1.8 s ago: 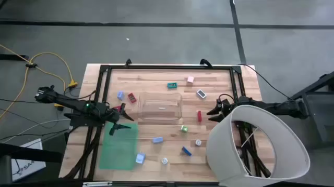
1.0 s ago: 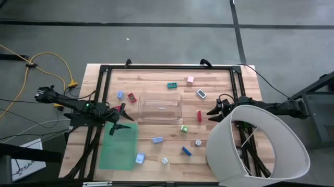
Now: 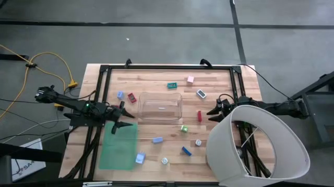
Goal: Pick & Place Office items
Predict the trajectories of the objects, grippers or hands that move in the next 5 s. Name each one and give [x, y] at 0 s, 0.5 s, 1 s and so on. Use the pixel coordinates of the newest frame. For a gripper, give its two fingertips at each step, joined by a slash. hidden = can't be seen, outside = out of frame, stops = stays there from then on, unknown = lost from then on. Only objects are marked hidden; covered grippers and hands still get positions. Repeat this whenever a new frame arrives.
robot's left gripper: [135, 118]/[133, 125] [134, 107]/[134, 115] [131, 95]/[132, 102] [130, 89]/[133, 94] [125, 89]/[129, 92] [124, 90]/[129, 93] [128, 87]/[131, 91] [132, 91]/[130, 97] stops

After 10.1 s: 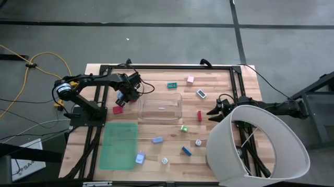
robot's left gripper: [134, 97]/[131, 100] [133, 96]/[131, 99] [133, 86]/[131, 90] [126, 89]/[125, 94] [122, 111]/[122, 116] [124, 126]/[123, 131] [127, 130]/[126, 135] [127, 131]/[127, 136] [127, 130]/[127, 136] [127, 129]/[127, 136] [128, 119]/[129, 125]

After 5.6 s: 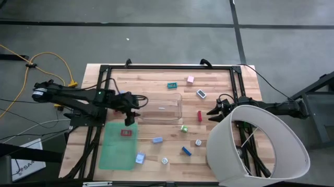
robot's left gripper: [140, 109]/[141, 115] [148, 93]/[149, 99] [157, 82]/[158, 87] [168, 76]/[169, 81] [167, 78]/[168, 83] [167, 81]/[168, 86] [167, 80]/[167, 87] [166, 81]/[167, 87] [167, 82]/[168, 88] [169, 83]/[170, 89] [170, 84]/[171, 90]

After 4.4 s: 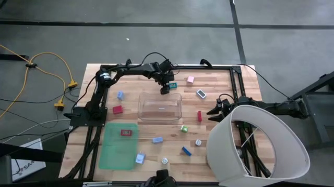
teal toy brick: [172, 85] [172, 85] [171, 83] [171, 80] [170, 76] [159, 72] [146, 89] [134, 108] [125, 125] [123, 134] [124, 137]
robot's left gripper: [169, 83]/[170, 89] [170, 84]/[171, 90] [170, 84]/[170, 88] [170, 85]/[170, 89] [168, 75]/[168, 80] [155, 71]/[156, 75] [142, 83]/[143, 87] [129, 105]/[129, 110] [122, 124]/[122, 130] [122, 132]/[123, 137] [123, 136]/[123, 141]

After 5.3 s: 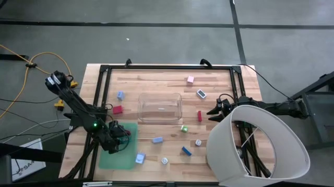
robot's left gripper: [123, 138]/[123, 143] [124, 138]/[124, 144] [124, 138]/[124, 144] [124, 137]/[124, 145] [125, 138]/[124, 146] [127, 135]/[126, 143] [129, 130]/[128, 138] [133, 116]/[133, 125] [140, 105]/[140, 113] [139, 94]/[140, 102] [138, 93]/[140, 101]

